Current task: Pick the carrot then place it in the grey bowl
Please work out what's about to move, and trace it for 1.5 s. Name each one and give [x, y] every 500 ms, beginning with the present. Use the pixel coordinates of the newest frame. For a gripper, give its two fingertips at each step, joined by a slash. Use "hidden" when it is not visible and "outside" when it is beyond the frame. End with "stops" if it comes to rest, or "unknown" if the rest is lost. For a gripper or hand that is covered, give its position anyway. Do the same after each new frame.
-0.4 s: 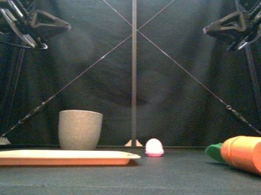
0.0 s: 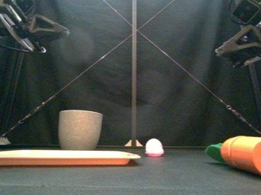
orange toy carrot with green leaves: [241, 154] [241, 154] [241, 154] [233, 155]
right gripper: [216, 51]/[217, 55] [259, 113]/[250, 111] [259, 130]/[239, 145] [259, 151]/[242, 153]

